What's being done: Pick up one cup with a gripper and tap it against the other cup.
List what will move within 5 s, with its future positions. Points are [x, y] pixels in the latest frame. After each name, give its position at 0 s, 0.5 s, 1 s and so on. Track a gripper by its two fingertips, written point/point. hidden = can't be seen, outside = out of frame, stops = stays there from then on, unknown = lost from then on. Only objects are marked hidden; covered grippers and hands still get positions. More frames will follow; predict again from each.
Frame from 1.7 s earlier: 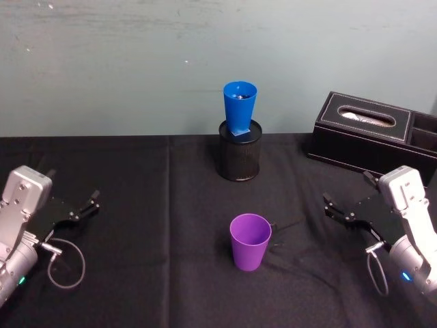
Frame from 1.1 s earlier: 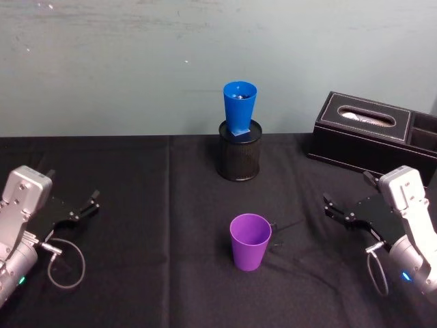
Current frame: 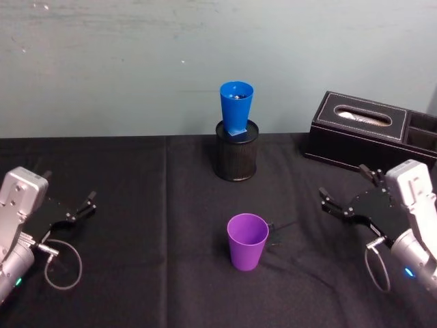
robot's right gripper: [324, 190]/[362, 168] [306, 246]/[335, 214] [285, 271]/[309, 236] [262, 266]/[285, 232] [246, 260]/[269, 226] [239, 251]/[262, 220] [233, 246]/[257, 214] [234, 246]/[257, 214] [234, 246]/[257, 214] [235, 243]/[255, 216] [236, 241]/[253, 218]

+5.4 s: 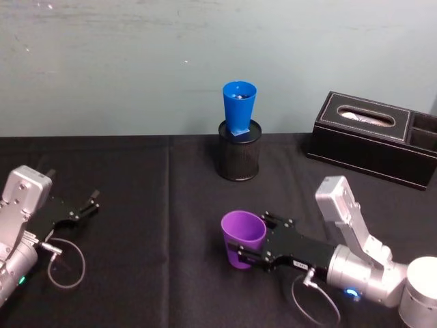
purple plastic cup: [243, 238] [244, 205] [247, 189] [242, 179] [243, 180] [243, 180] [241, 177] [244, 160] [247, 132] [246, 121] [246, 115]
robot's right gripper: [229, 239]/[246, 215] [230, 204]/[248, 182] [233, 187]/[251, 165] [231, 180]/[248, 157] [231, 180]/[249, 157] [232, 180]/[249, 157] [232, 180]/[249, 157] [233, 157]/[252, 136] [235, 124]/[255, 105] [235, 115]/[254, 98] [233, 107]/[253, 92]

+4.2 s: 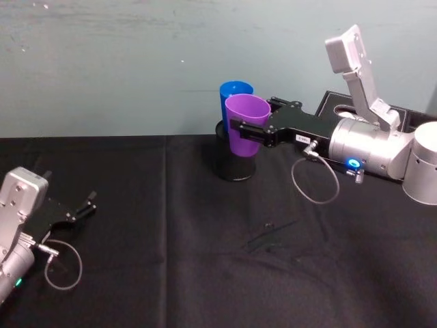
purple plastic cup: [247, 124] [246, 118] [246, 113] [246, 108] [246, 104] [247, 103] [247, 100] [246, 97] [242, 95] stops
robot's right gripper: [235, 118]/[255, 101] [235, 112]/[254, 95] [233, 104]/[253, 89] [231, 101]/[251, 87] [231, 97]/[252, 83] [232, 96]/[253, 82] [233, 93]/[253, 80] [232, 89]/[252, 76] stops

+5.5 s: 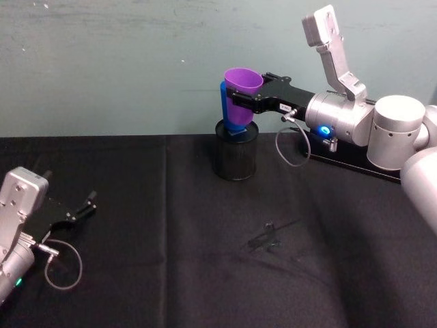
purple plastic cup: [242, 95] [242, 95] [242, 95] [242, 95] [243, 96] [244, 99] [246, 109] [247, 124] [246, 141] [244, 160] [243, 173]
robot's right gripper: [231, 88]/[252, 76] [231, 88]/[252, 76] [231, 88]/[252, 76] [231, 88]/[252, 76] [231, 88]/[252, 76] [231, 90]/[252, 77] [231, 105]/[251, 91] [232, 119]/[252, 103] [237, 145]/[255, 126] [231, 160]/[248, 139] [229, 173]/[245, 150]

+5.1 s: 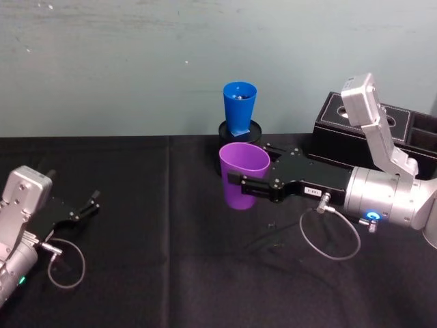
purple plastic cup: [243, 174] [243, 174] [240, 173] [240, 173] [240, 173] [242, 181] [248, 201] [255, 220] [260, 233] [259, 242] [263, 244]
robot's right gripper: [229, 172]/[245, 149] [229, 172]/[245, 149] [229, 172]/[245, 149] [229, 172]/[245, 149] [229, 172]/[245, 149] [228, 176]/[244, 152] [238, 203]/[253, 176] [246, 226]/[261, 199] [251, 237]/[266, 211] [250, 245]/[265, 219] [250, 246]/[265, 221]

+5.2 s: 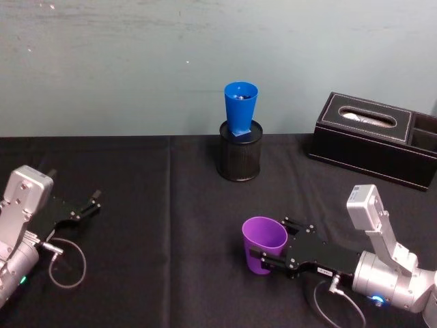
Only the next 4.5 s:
robot's right gripper: [250, 247]/[265, 222] [250, 248]/[265, 223] [249, 250]/[266, 222] [248, 253]/[268, 219] [248, 253]/[268, 219] [248, 247]/[269, 212] [283, 193]/[316, 167] [305, 195]/[343, 178] stops

